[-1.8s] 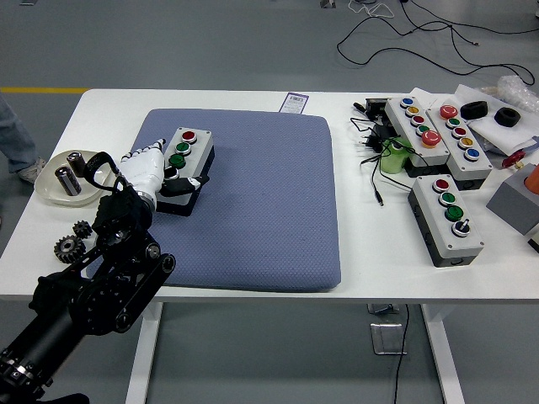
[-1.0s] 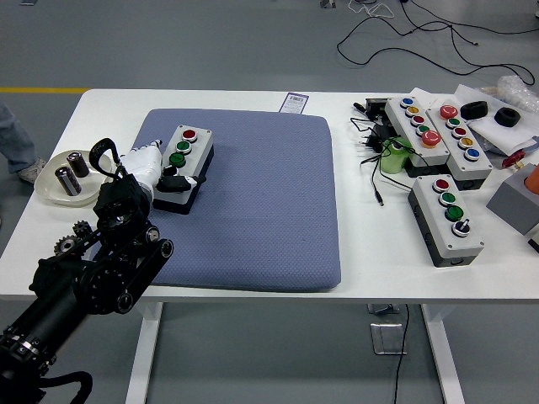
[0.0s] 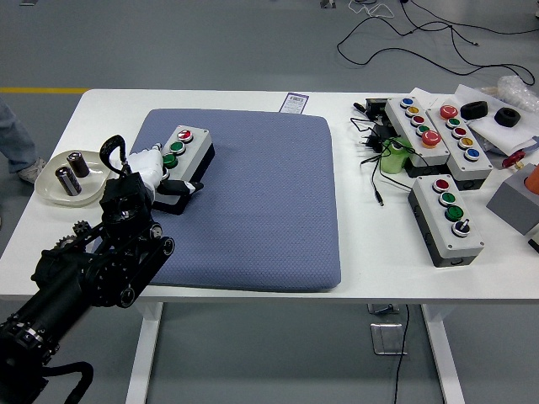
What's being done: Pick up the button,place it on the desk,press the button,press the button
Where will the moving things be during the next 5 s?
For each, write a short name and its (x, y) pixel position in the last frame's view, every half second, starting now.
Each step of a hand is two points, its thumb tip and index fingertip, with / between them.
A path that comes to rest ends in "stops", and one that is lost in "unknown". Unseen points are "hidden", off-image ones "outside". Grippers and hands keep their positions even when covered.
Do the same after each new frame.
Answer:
grey push-button control box: (183, 169) (184, 171) (196, 171) (214, 175) (211, 175) (195, 185) (189, 205) (177, 200) stops
white and black robot hand: (203, 185)/(160, 145) (198, 185)/(163, 152) (208, 180)/(174, 151) (224, 184)/(196, 152) (215, 190)/(198, 149) (195, 205)/(190, 157) (187, 223)/(189, 176) (178, 220)/(179, 173) (183, 194)/(189, 138) (189, 158)/(191, 94) (195, 151)/(179, 147)

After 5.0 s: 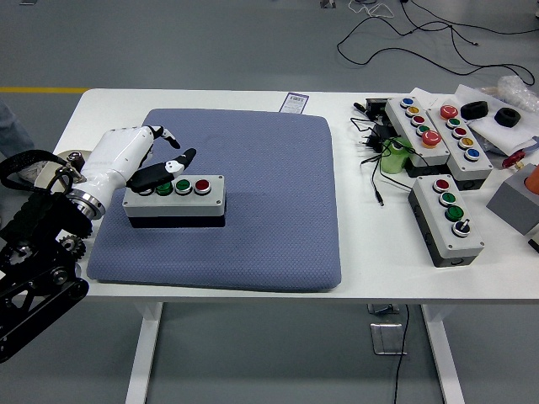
white and black robot hand: (195, 151)/(179, 147) (197, 183)/(183, 182) (199, 195)/(183, 188) (207, 174)/(194, 169) (213, 185)/(201, 178) (217, 187)/(204, 181) (218, 190)/(204, 182) (215, 192)/(200, 184) (197, 148)/(182, 129) (147, 112)/(138, 98) (115, 113)/(122, 111)

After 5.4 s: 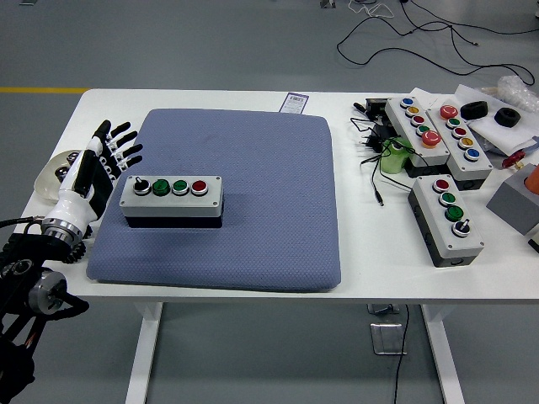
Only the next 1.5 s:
white and black robot hand: (108, 121)/(130, 125) (102, 125)/(125, 129) (100, 130)/(123, 135) (97, 128)/(120, 133)

